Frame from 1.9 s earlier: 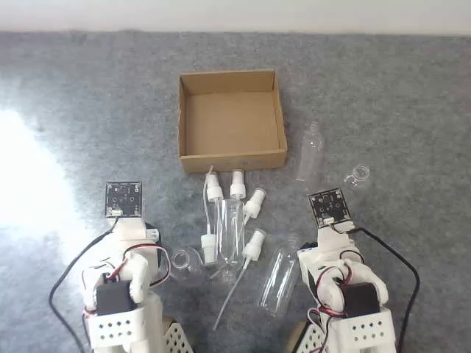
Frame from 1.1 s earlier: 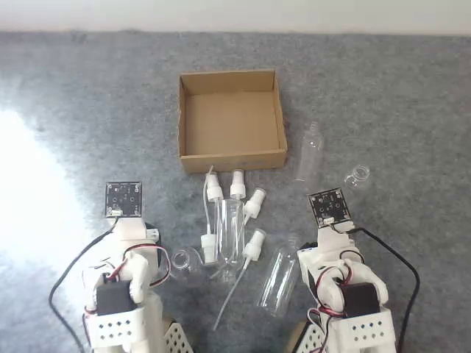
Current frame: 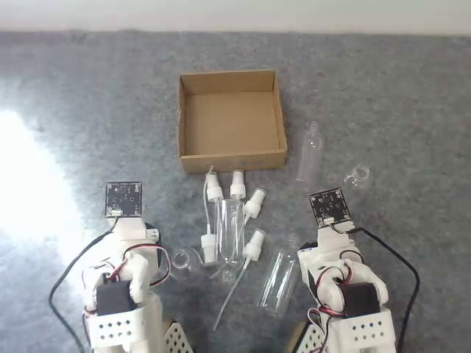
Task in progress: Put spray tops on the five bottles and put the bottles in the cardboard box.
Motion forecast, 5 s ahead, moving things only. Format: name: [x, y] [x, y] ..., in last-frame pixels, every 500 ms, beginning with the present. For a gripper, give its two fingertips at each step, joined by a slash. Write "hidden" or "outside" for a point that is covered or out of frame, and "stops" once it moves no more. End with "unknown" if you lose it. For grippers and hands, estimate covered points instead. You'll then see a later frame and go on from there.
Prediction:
right gripper: [312, 243]/[319, 242] [311, 238]/[318, 236] [315, 224]/[321, 223] [324, 215]/[330, 214] [334, 213]/[350, 210] [347, 211]/[402, 200] [348, 204]/[403, 190] [340, 196]/[394, 187] [333, 187]/[387, 182] [328, 187]/[378, 182] [329, 186]/[375, 182]

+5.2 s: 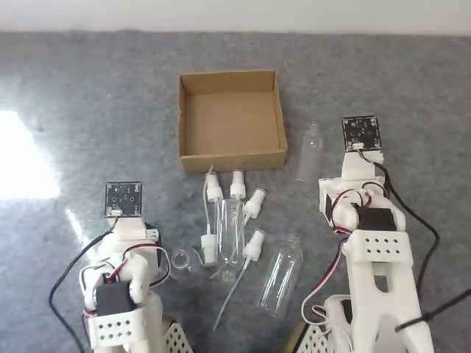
left gripper: [140, 227]/[146, 225] [140, 227]/[146, 225] [140, 227]/[146, 225] [140, 227]/[146, 225] [140, 227]/[146, 225] [140, 227]/[146, 225] [140, 227]/[146, 225] [143, 226]/[150, 225] [139, 221]/[146, 220] [118, 211]/[124, 210] [119, 212]/[125, 212]
right gripper: [330, 185]/[375, 182] [334, 185]/[375, 183] [337, 185]/[373, 185] [339, 185]/[370, 185] [337, 186]/[369, 185] [328, 185]/[362, 181] [313, 185]/[348, 176] [306, 192]/[339, 181] [306, 194]/[337, 184] stops

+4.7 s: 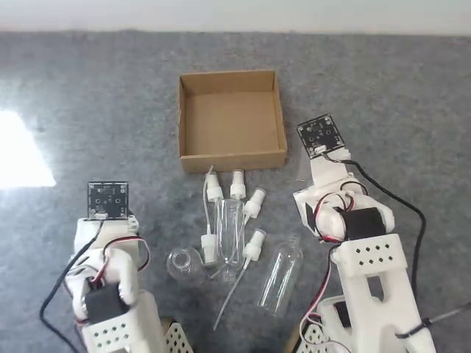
white spray top with tube: [216, 200] [216, 200] [216, 200] [216, 200] [216, 200] [216, 200] [215, 201] [210, 201] [203, 201] [200, 201] [199, 201]
left gripper: [120, 212]/[126, 211] [118, 212]/[124, 212] [127, 197]/[133, 197] [158, 180]/[165, 181] [186, 175]/[195, 176] [198, 184]/[217, 185] [200, 189]/[227, 189] [202, 190]/[227, 190] [198, 185]/[219, 185] [192, 184]/[212, 184] [191, 192]/[214, 192]

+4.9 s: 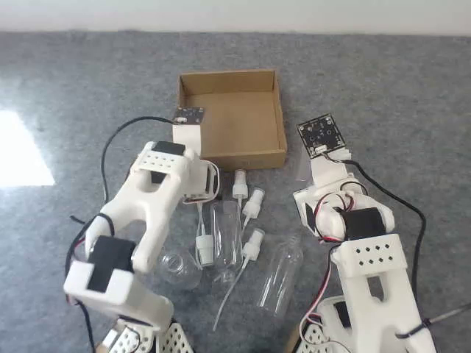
clear plastic bottle: hidden hidden hidden hidden hidden hidden [313, 184] [275, 184] [260, 190] [253, 198] [250, 203]
white spray top with tube: [199, 201] [196, 201] [193, 201] [191, 191] [190, 178] [188, 165] [181, 119] [165, 96] [170, 99] [180, 108] [191, 117]
white spray top with tube: [203, 236] [202, 236] [202, 237] [200, 238] [197, 239] stops
clear plastic bottle: [180, 269] [175, 270] [171, 271] stops
left gripper: [191, 193]/[215, 193] [189, 192]/[209, 191] [187, 191]/[202, 190] [185, 179]/[199, 178] [183, 164]/[197, 164] [182, 150]/[195, 150] [172, 110]/[190, 106] [154, 86]/[177, 79] [155, 90]/[182, 82] [162, 99]/[191, 90] [172, 109]/[203, 101]
right gripper: [304, 194]/[334, 184] [304, 194]/[334, 184] [304, 194]/[334, 184] [305, 194]/[335, 184] [306, 193]/[336, 183] [307, 193]/[338, 183] [299, 183]/[332, 171] [258, 189]/[289, 167] [244, 200]/[272, 173] [238, 212]/[264, 181] [235, 218]/[260, 185]

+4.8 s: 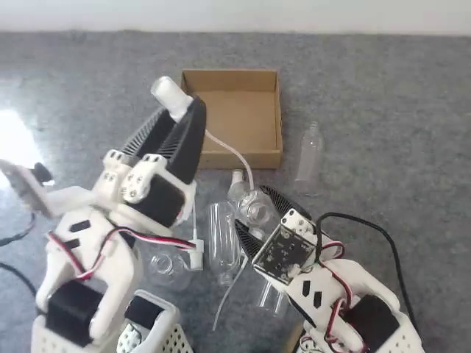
white spray top with tube: [185, 113] [199, 123] [213, 134] [205, 131] [236, 149] [224, 152] [213, 152] [221, 155] [227, 153] [227, 154] [237, 165]
left gripper: [166, 105]/[197, 96] [180, 114]/[212, 109] [194, 123]/[227, 122] [185, 121]/[220, 118] [217, 135]/[252, 138] [205, 140]/[239, 144] [194, 140]/[229, 143] [202, 143]/[237, 146] [208, 139]/[243, 143] [209, 140]/[244, 143] [221, 152]/[255, 159]

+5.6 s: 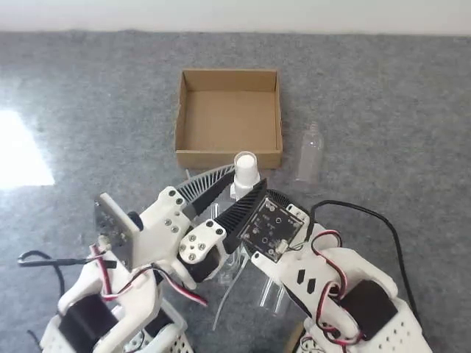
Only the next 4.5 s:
clear plastic bottle: [250, 207] [260, 208] [261, 208] [264, 209] [267, 209] [271, 208] [280, 199] [288, 190] [291, 183] [291, 182]
white spray top with tube: [247, 181] [260, 189] [266, 193] [270, 200] [274, 207] [279, 211] [287, 200] [294, 190] hidden hidden
left gripper: [238, 165]/[266, 178] [252, 175]/[277, 193] [262, 181]/[281, 202] [263, 184]/[283, 211] [265, 186]/[284, 221] [264, 187]/[286, 227] [257, 183]/[287, 222] [249, 179]/[288, 217] [213, 146]/[258, 172] [151, 129]/[184, 138]
right gripper: [237, 220]/[263, 189] [246, 219]/[275, 185] [246, 219]/[275, 185] [249, 219]/[278, 186] [252, 220]/[280, 186] [255, 218]/[284, 185] [262, 207]/[293, 178] [269, 196]/[302, 170] [272, 184]/[306, 163] [273, 182]/[307, 162]

